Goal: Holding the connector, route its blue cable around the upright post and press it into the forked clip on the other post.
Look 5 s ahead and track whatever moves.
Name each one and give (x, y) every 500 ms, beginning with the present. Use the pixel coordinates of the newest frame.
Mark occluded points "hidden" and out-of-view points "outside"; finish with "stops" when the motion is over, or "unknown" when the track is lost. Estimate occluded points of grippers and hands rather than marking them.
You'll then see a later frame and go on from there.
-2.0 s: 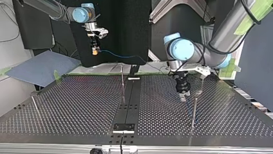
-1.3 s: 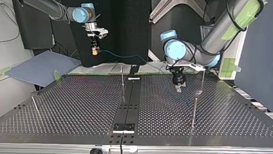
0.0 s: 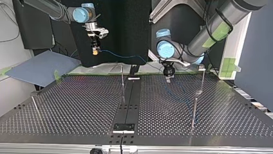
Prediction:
robot's left gripper: (170, 79) (168, 75) (163, 72) (156, 67) (154, 66) (150, 64) (145, 61) (145, 60) (140, 58) (135, 59) (133, 58)

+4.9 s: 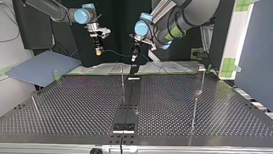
small cable connector: (102, 51) (103, 51) (104, 51) (105, 51) (104, 51) (105, 51) (106, 51) (106, 51) (104, 54) (103, 56) (103, 57)
robot's left gripper: (133, 58) (131, 56) (133, 56) (137, 58) (137, 58) (134, 59) (134, 60) (132, 60) (132, 59) (131, 61) (130, 64)
robot's right gripper: (100, 52) (101, 52) (102, 52) (104, 51) (102, 52) (103, 52) (104, 52) (104, 52) (102, 55) (102, 58) (101, 58)

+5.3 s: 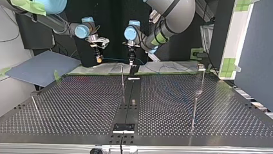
small cable connector: (102, 59) (100, 63) (99, 65) (99, 67) (98, 69) (97, 70) (98, 69) stops
robot's left gripper: (131, 64) (130, 65) (130, 66) (129, 68) (129, 72) (130, 72) (131, 69) (131, 64) (130, 64) (126, 60) (124, 59)
robot's right gripper: (100, 59) (99, 63) (98, 65) (97, 68) (97, 71) (96, 71) (96, 70) stops

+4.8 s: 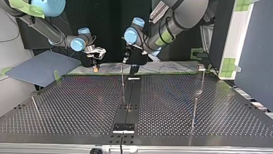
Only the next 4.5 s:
small cable connector: (98, 68) (98, 68) (98, 68) (98, 68) (99, 68) (99, 68) (99, 68) (99, 68) (96, 71) (94, 74)
robot's left gripper: (125, 60) (124, 59) (126, 58) (129, 53) (134, 49) (139, 44) (144, 37) (150, 33) (151, 35) (148, 36)
robot's right gripper: (97, 68) (97, 68) (97, 68) (97, 68) (97, 68) (97, 68) (97, 68) (98, 68) (94, 71) (93, 74)

